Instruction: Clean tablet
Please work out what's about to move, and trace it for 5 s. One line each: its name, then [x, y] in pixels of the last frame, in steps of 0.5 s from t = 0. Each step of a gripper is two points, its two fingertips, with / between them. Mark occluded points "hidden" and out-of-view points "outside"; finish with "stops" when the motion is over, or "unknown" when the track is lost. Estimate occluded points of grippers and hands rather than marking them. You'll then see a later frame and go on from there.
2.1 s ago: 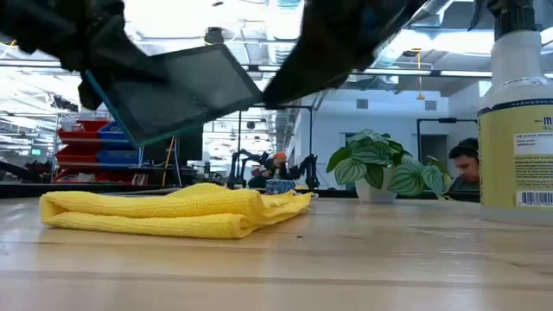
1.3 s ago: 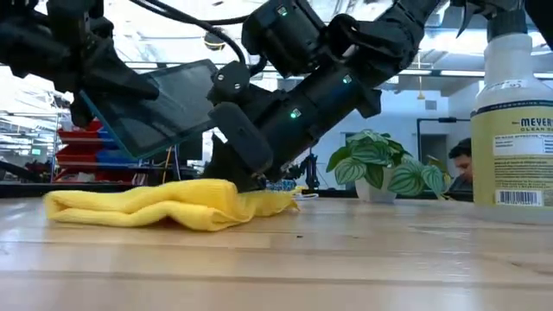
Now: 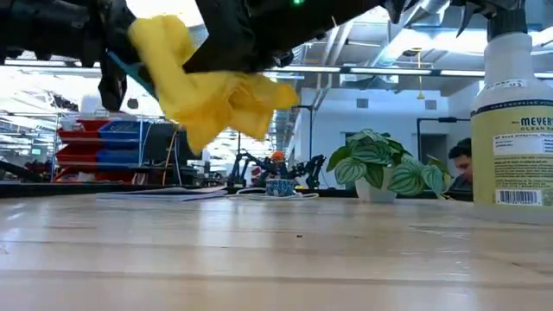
tablet with teal edge: [168, 78] [171, 73] [176, 69] [181, 62] [187, 51] [183, 50] [186, 49] [189, 47] [189, 73] stops
yellow cloth: [207, 86] [200, 86] [203, 78] [207, 62] [257, 36] [232, 21] [266, 22] [301, 22] [279, 7] [223, 35] [228, 47]
left gripper: [178, 57]/[173, 66] [181, 50]/[176, 59] [182, 48]/[177, 56] [184, 44]/[179, 53] [183, 35]/[179, 45] [180, 34]/[175, 43] [179, 32]/[174, 42] [177, 31]/[173, 41] [178, 57]/[173, 65] stops
right gripper: [182, 68]/[192, 74] [176, 67]/[187, 73] [188, 58]/[198, 65] [201, 46]/[211, 52] [242, 22]/[252, 29] [212, 4]/[221, 10] [240, 11]/[250, 17] [269, 18]/[279, 24] [250, 4]/[260, 5] [204, 21]/[215, 25] [207, 32]/[217, 40]

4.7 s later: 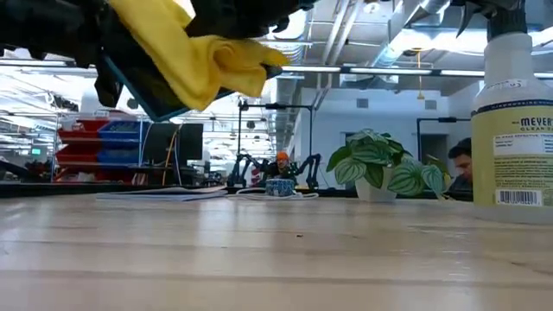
tablet with teal edge: [192, 73] [189, 73] [187, 74] [188, 67] [188, 47] [188, 26] [183, 25] [184, 28] [183, 16] [183, 15] [181, 26]
yellow cloth: [199, 50] [247, 45] [248, 57] [237, 81] [236, 125] [235, 169] [255, 192] [265, 198] stops
cleaner spray bottle: [517, 121] [517, 121] [517, 121] [517, 121] [517, 121] [517, 121] [517, 121] [517, 121] [536, 131] [550, 138] [551, 138]
left gripper: [181, 54]/[176, 62] [181, 56]/[175, 65] [180, 56]/[175, 65] [183, 47]/[178, 55] [184, 32]/[178, 40] [184, 16]/[179, 25] [179, 15]/[175, 23] [177, 17]/[172, 26] [170, 7]/[166, 15] [165, 8]/[158, 21] [160, 22]/[149, 41]
right gripper: [185, 31]/[195, 38] [221, 33]/[232, 41] [224, 42]/[234, 50] [227, 67]/[237, 72] [226, 100]/[236, 105] [225, 134]/[235, 138] [248, 180]/[257, 183] [251, 117]/[261, 126] [244, 33]/[250, 42] [241, 7]/[244, 13] [239, 3]/[242, 10]

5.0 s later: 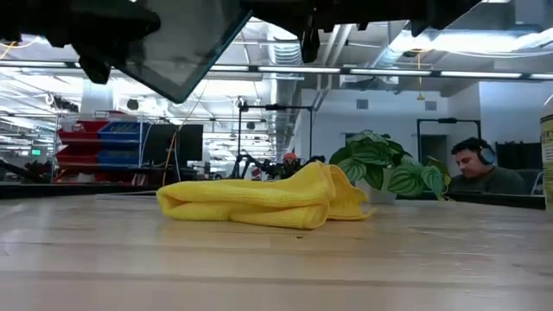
tablet with teal edge: [181, 26] [186, 45] [185, 43] [184, 46] [184, 46] [184, 45] [177, 56] [169, 71] [159, 93] [175, 64] [187, 64]
yellow cloth: [266, 199] [266, 199] [266, 199] [266, 199] [266, 199] [266, 199] [266, 199] [265, 181] [261, 138] [251, 14] [222, 22]
left gripper: [160, 22]/[149, 41] [157, 36]/[143, 67] [163, 40]/[149, 78] [166, 40]/[151, 78] [168, 37]/[154, 77] [169, 43]/[159, 62] [163, 51]/[156, 63] [155, 64]/[149, 71] [143, 83]/[138, 90] [165, 54]/[160, 64] [176, 53]/[171, 63]
right gripper: [239, 3]/[242, 10] [237, 10]/[240, 17] [235, 5]/[239, 13] [234, 6]/[237, 13] [232, 4]/[236, 12] [232, 24]/[238, 32] [236, 119]/[246, 125] [237, 158]/[249, 161] [232, 109]/[244, 112] [207, 0]/[218, 0] [183, 6]/[194, 11]

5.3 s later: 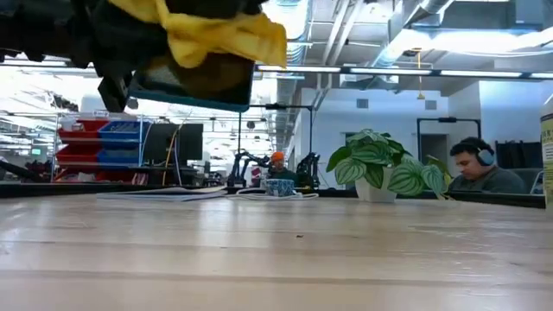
tablet with teal edge: [194, 64] [192, 71] [187, 74] [193, 69] [195, 71] [196, 55] [197, 39] [195, 36] [195, 38] [190, 43] [190, 47]
yellow cloth: [206, 28] [233, 24] [247, 31] [267, 41] [313, 50] [300, 86] [288, 122] [229, 95] [226, 92] [270, 54] [232, 17]
left gripper: [182, 52]/[177, 62] [185, 55]/[179, 66] [183, 53]/[177, 63] [188, 49]/[182, 59] [190, 48]/[184, 59] [188, 36]/[182, 46] [185, 23]/[180, 33] [184, 21]/[179, 30] [184, 22]/[179, 32] [182, 24]/[177, 34] [183, 29]/[178, 38]
right gripper: [168, 10]/[180, 17] [204, 5]/[215, 12] [217, 17]/[228, 23] [242, 34]/[253, 39] [282, 36]/[292, 41] [267, 77]/[277, 81] [252, 118]/[262, 122] [186, 78]/[197, 82] [188, 73]/[200, 76] [226, 34]/[238, 37] [206, 0]/[216, 0]

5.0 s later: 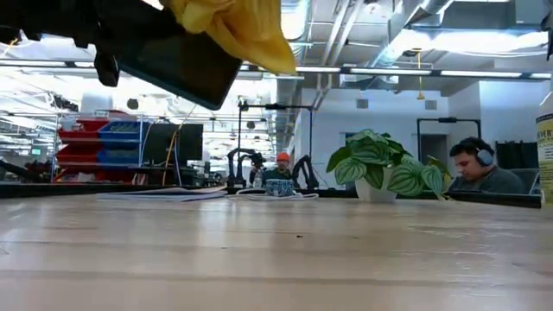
tablet with teal edge: [190, 47] [184, 37] [190, 45] [189, 41] [194, 43] [192, 48] [193, 48] [193, 40] [192, 27] [192, 14] [190, 5]
yellow cloth: [232, 17] [256, 9] [244, 10] [267, 5] [253, 9] [263, 11] [255, 14] [255, 14] [261, 10] [266, 7] [256, 14]
left gripper: [183, 29]/[178, 38] [176, 17]/[172, 26] [185, 24]/[180, 33] [182, 21]/[177, 30] [188, 20]/[183, 29] [186, 23]/[181, 32] [188, 24]/[183, 33] [188, 19]/[183, 28] [187, 9]/[182, 17] [187, 0]/[181, 7] [185, 0]/[180, 1]

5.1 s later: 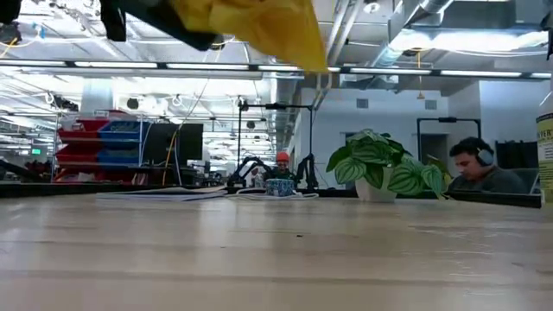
tablet with teal edge: [190, 3] [188, 22] [188, 9] [193, 3] [193, 2] [199, 2] [197, 2] [189, 6] [190, 9] [192, 6] [187, 6]
yellow cloth: [254, 16] [276, 0] [256, 11] [254, 9] hidden [257, 18] [303, 4] [259, 19] [302, 0] [266, 2] [309, 0]
left gripper: [185, 0]/[180, 0] [183, 3]/[178, 12] [185, 1]/[179, 3] [188, 0]/[182, 2] [190, 0]/[185, 1] [195, 0]/[190, 0] [193, 0]/[188, 0] [190, 0]/[185, 0] [188, 0]/[183, 2] [189, 0]/[184, 0] [183, 0]/[178, 0]

